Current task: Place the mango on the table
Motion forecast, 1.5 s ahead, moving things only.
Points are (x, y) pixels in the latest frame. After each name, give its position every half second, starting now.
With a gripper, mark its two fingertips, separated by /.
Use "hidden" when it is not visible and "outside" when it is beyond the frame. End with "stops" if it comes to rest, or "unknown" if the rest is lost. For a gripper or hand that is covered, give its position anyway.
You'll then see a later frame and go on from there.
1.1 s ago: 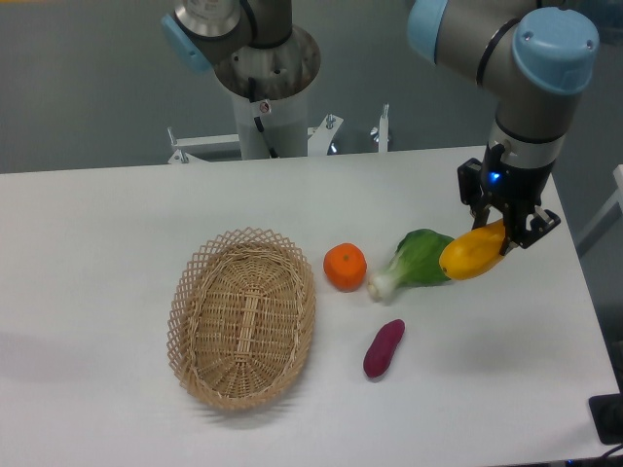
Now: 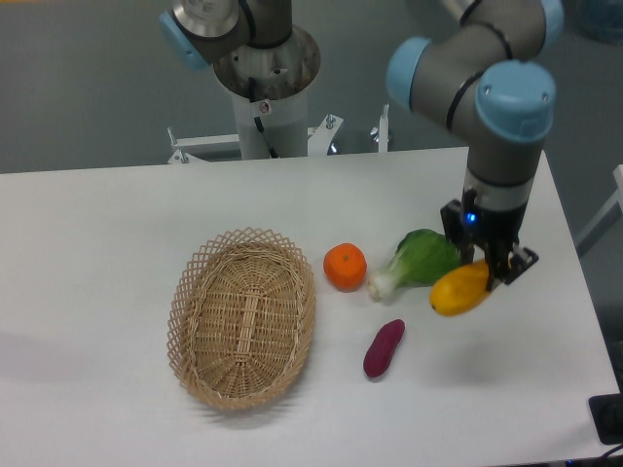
yellow mango: (461, 288) (452, 326) (446, 350) (443, 355)
black robot gripper: (466, 270)/(491, 289) (456, 309)/(479, 328) (447, 327)/(475, 352) (439, 319)/(479, 356)

